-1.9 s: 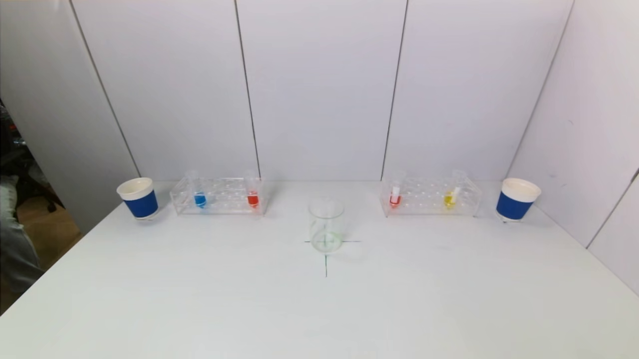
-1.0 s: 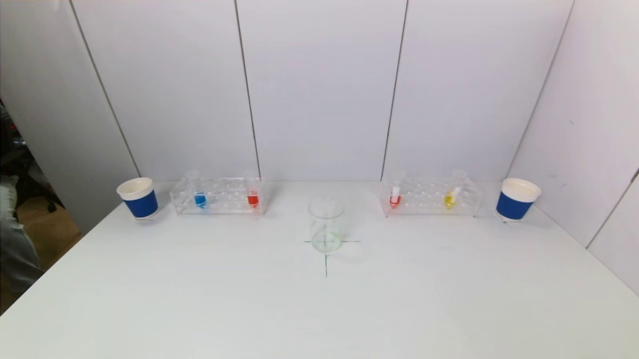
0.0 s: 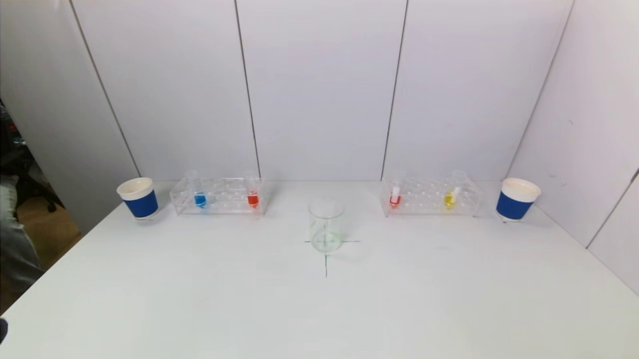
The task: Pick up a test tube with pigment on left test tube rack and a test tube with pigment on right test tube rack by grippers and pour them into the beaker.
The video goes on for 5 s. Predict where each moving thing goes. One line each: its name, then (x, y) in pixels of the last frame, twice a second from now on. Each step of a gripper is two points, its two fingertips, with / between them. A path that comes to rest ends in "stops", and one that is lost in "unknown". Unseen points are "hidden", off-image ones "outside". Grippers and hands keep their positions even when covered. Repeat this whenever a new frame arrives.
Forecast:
robot's left gripper: outside outside/(77, 206) (82, 186)/(142, 184) (133, 186)/(179, 184) (154, 190)/(195, 187) (161, 189)/(200, 186) (164, 185)/(202, 183) (166, 182)/(203, 179) (170, 178)/(206, 176) (173, 177)/(209, 175) (175, 176)/(211, 174)

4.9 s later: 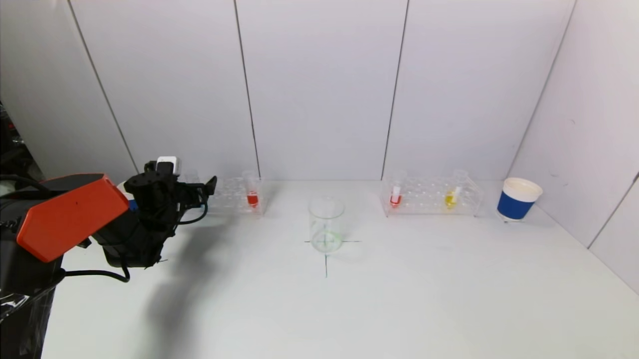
test tube with blue pigment: (198, 192) (198, 192) (198, 192) (198, 192) (197, 192) (196, 190) (195, 185) (186, 150) (182, 103) (230, 97) (278, 109)
robot's left gripper: (175, 176)/(211, 174) (175, 176)/(211, 174) (176, 176)/(212, 174) (178, 176)/(209, 175) (189, 176)/(198, 175) (189, 175)/(198, 175) (187, 169)/(196, 169) (180, 134)/(189, 134) (174, 87)/(184, 86) (220, 61)/(231, 63) (285, 80)/(293, 87)

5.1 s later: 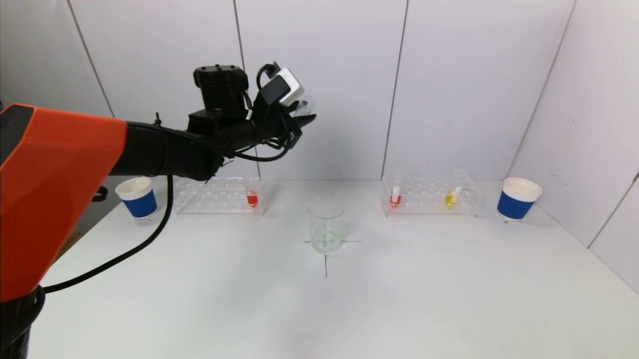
test tube with blue pigment: (291, 119) (311, 157) (323, 170) (319, 167) (316, 165) (313, 163) (313, 167) (313, 171) stops
robot's left gripper: (302, 95)/(309, 103) (332, 142)/(336, 152) (345, 157)/(347, 167) (335, 157)/(336, 167) (328, 155)/(328, 165) (325, 152)/(326, 162) (325, 163)/(325, 172) stops

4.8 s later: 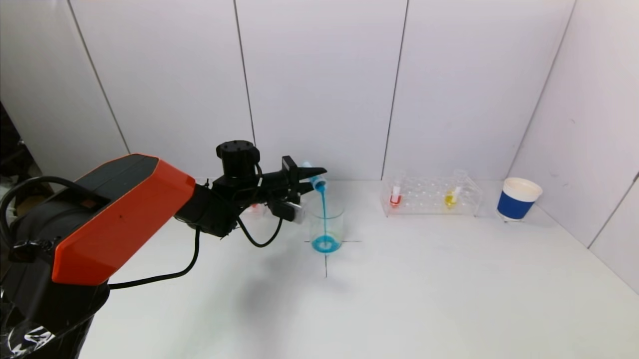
test tube with blue pigment: (313, 175) (313, 174) (313, 173) (314, 173) (318, 173) (316, 171) (312, 157) (284, 131) (233, 102) (143, 94) (76, 113)
robot's left gripper: (324, 167)/(324, 175) (324, 167)/(323, 175) (323, 166)/(322, 174) (324, 164)/(323, 172) (327, 165)/(325, 173) (329, 165)/(327, 173) (323, 150)/(323, 159) (303, 113)/(308, 123) (245, 76)/(256, 82) (129, 52)/(144, 54) (33, 93)/(49, 92)

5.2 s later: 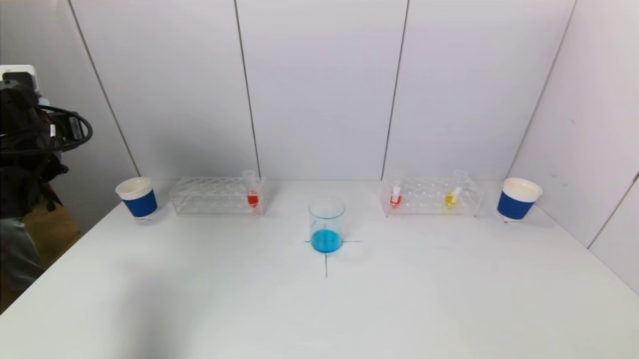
test tube with blue pigment: (58, 124) (86, 146) (108, 155) (118, 162) (126, 170) (134, 177) (138, 182) (138, 182) (141, 189) stops
robot's left gripper: (32, 111)/(48, 109) (61, 133)/(75, 131) (84, 141)/(96, 139) (100, 150)/(112, 148) (112, 156)/(123, 155) (120, 161)/(130, 159) (121, 165)/(132, 163) (121, 165)/(131, 164) (115, 167)/(138, 163) (103, 167)/(147, 160) (83, 142)/(132, 135)

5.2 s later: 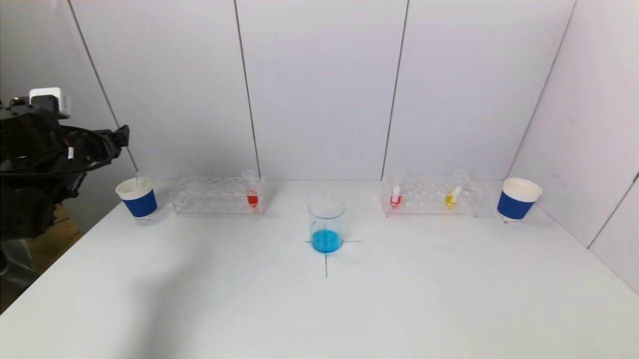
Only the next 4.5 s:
robot's left gripper: (62, 129)/(117, 122) (23, 136)/(94, 132) outside/(47, 218) outside outside outside stops
robot's right gripper: outside outside outside outside outside outside outside outside/(609, 283) outside outside

